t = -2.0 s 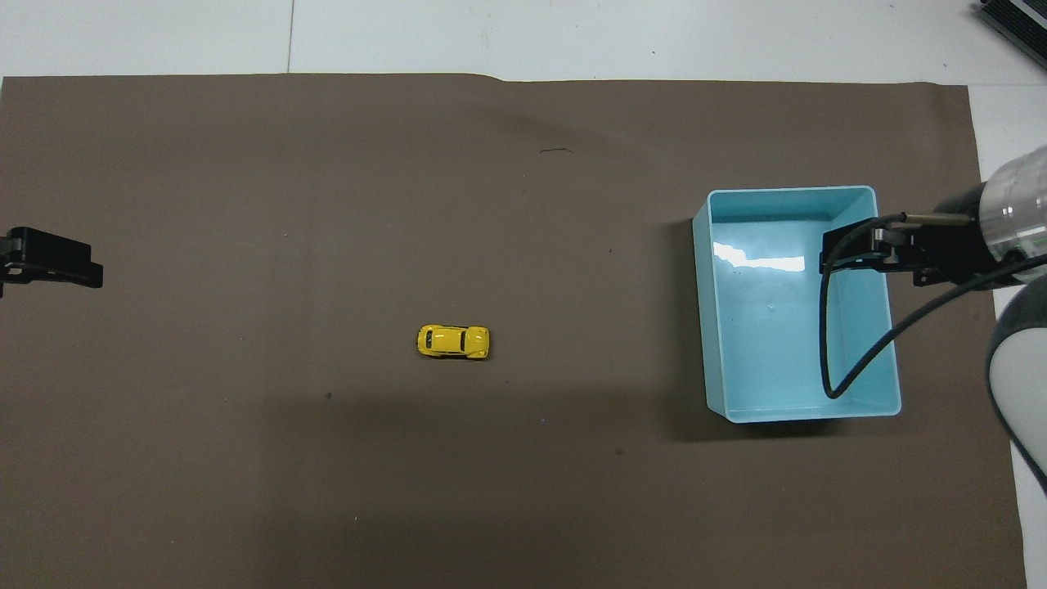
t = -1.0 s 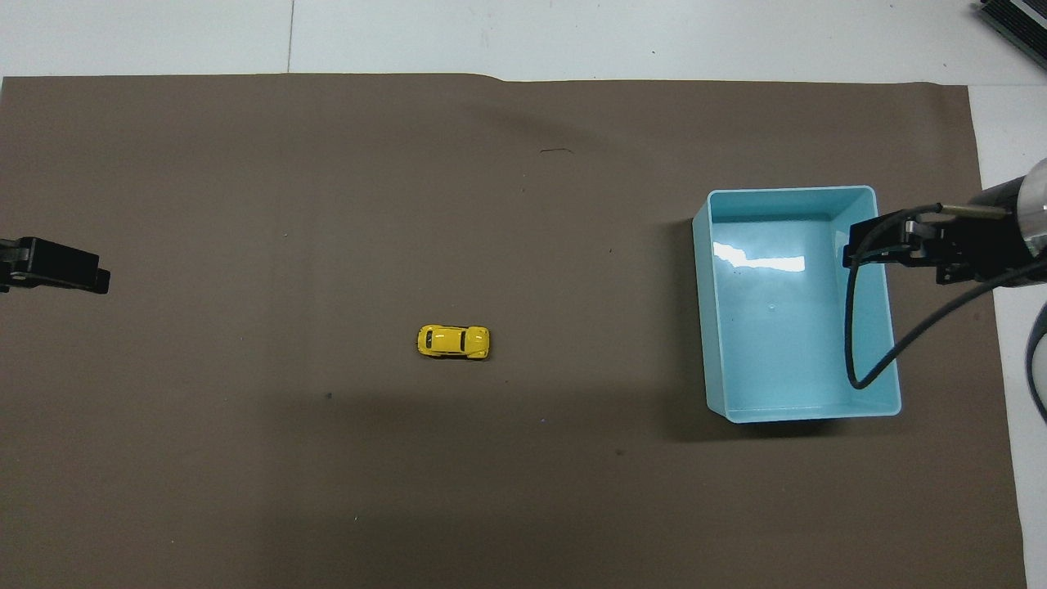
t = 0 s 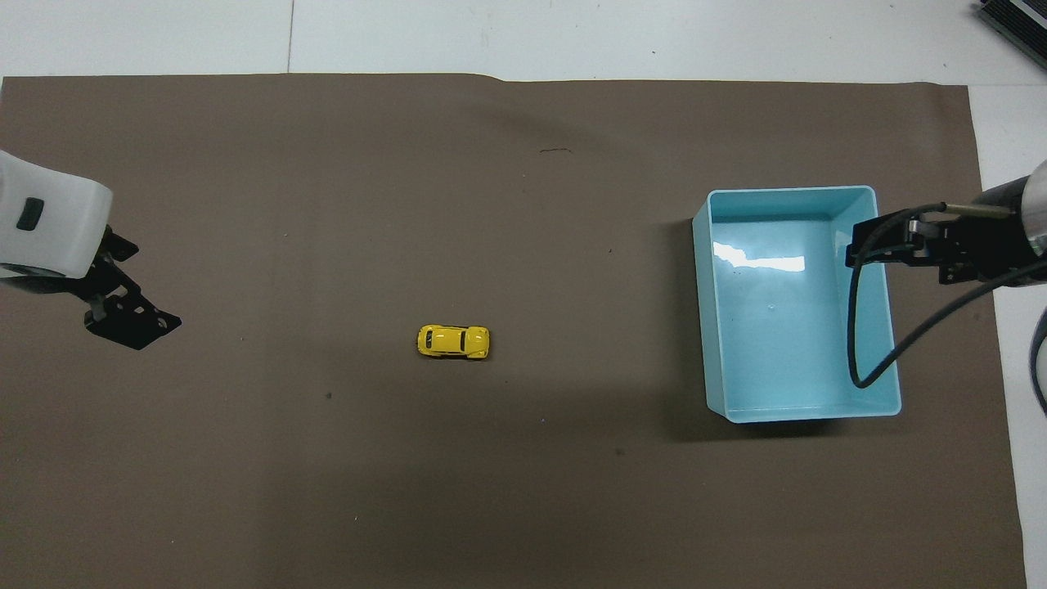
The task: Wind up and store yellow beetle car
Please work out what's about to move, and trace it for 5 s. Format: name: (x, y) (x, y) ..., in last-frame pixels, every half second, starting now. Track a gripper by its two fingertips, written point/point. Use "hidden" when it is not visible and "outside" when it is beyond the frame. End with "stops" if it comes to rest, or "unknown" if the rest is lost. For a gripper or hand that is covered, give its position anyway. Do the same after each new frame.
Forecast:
yellow toy beetle car: (453, 342) (453, 342) (453, 342) (453, 342) (453, 342) (453, 342) (453, 342) (449, 340) (418, 336) (383, 331) (348, 326)
robot's left gripper: (166, 322)/(124, 255) (234, 303)/(223, 231) (324, 308)/(320, 241) (391, 330)/(392, 267) (434, 350)/(433, 291) (447, 366)/(446, 307) (450, 356)/(448, 325) (446, 353)/(444, 326) (415, 348)/(414, 321) (373, 340)/(373, 314) (341, 335)/(340, 308)
robot's right gripper: (941, 272)/(854, 257) (941, 272)/(854, 257) (941, 272)/(854, 257) (941, 272)/(854, 257) (941, 273)/(854, 258) (945, 274)/(857, 258) (945, 278)/(857, 262) (950, 288)/(864, 271) stops

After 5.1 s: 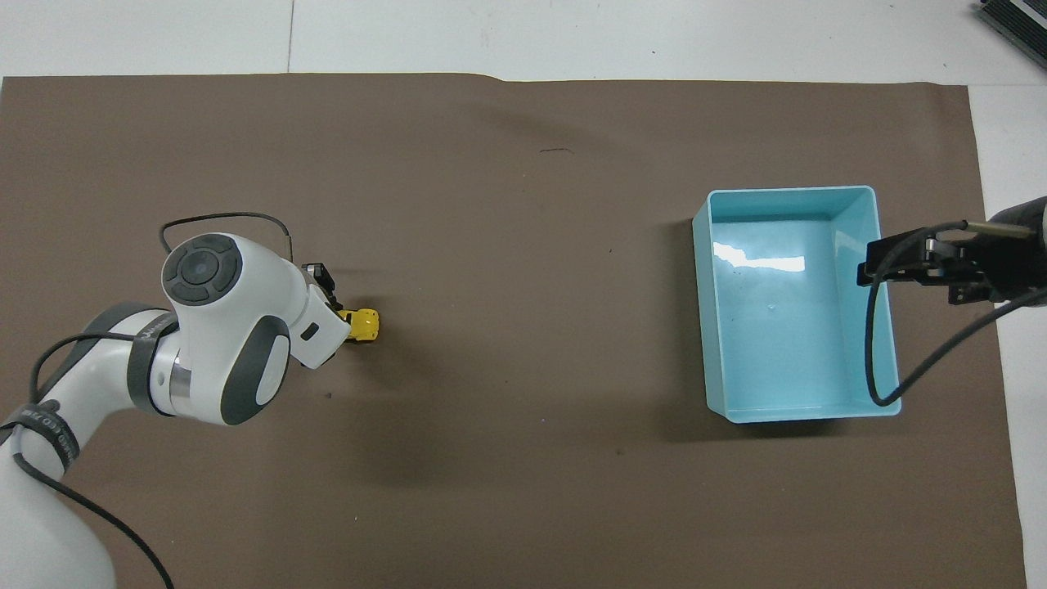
yellow toy beetle car: (342, 326) (411, 328) (588, 332) (655, 334) (664, 334) (666, 334) (666, 334) (666, 334) (666, 334) (660, 327) (652, 312)
robot's left gripper: (335, 334)/(334, 307) (302, 332)/(298, 272) (292, 299)/(251, 249) (243, 243)/(171, 232) (162, 249)/(78, 245) (128, 269)/(36, 265) stops
robot's right gripper: (951, 293)/(865, 275) (951, 292)/(865, 276) (945, 286)/(862, 299) (902, 300)/(845, 359) (840, 296)/(818, 372) (726, 295)/(718, 365) (700, 293)/(699, 358) (679, 296)/(678, 355) (657, 308)/(658, 351) (652, 312)/(652, 341) (640, 294)/(640, 325)

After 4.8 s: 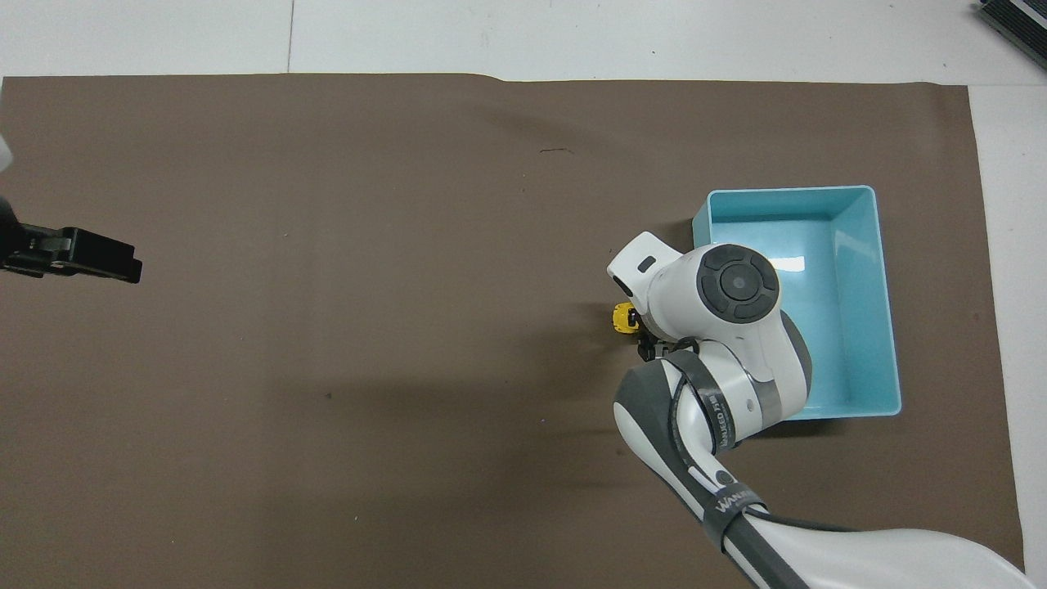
yellow toy beetle car: (651, 317) (654, 304) (695, 296) (752, 292) (793, 305) (779, 326) (779, 327) (774, 329) stops
robot's right gripper: (640, 300)/(641, 329) (643, 287)/(643, 318) (664, 279)/(663, 312) (750, 272)/(752, 305) (784, 290)/(787, 322) (767, 309)/(772, 339) (768, 309)/(772, 339) (764, 313)/(768, 342) (762, 295)/(769, 349) (765, 264)/(761, 326) (817, 234)/(787, 296)

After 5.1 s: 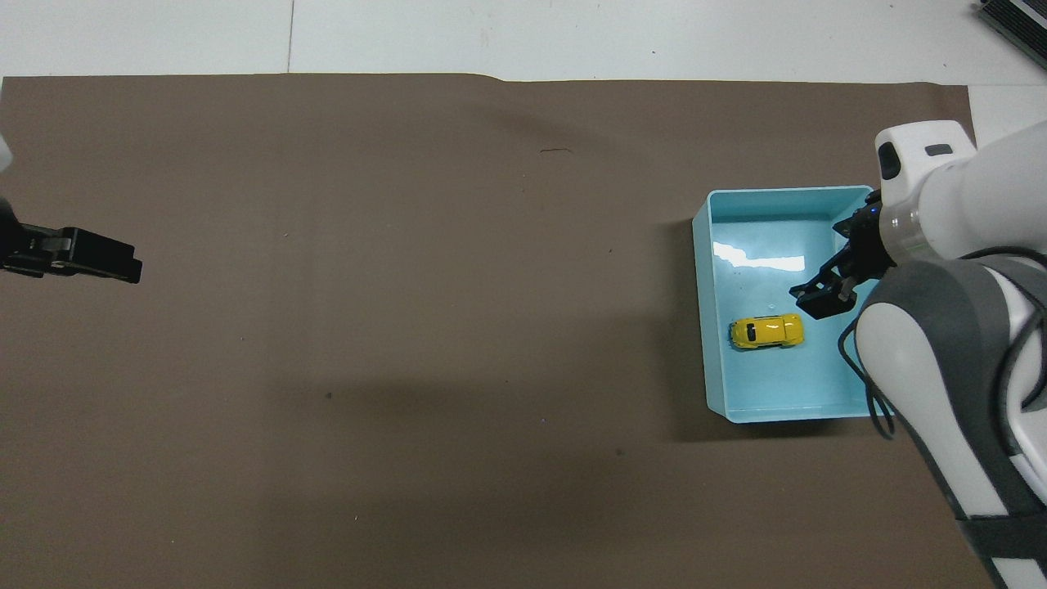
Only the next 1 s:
robot's right gripper: (839, 233)/(799, 292) (890, 258)/(821, 293) (912, 269)/(833, 283)

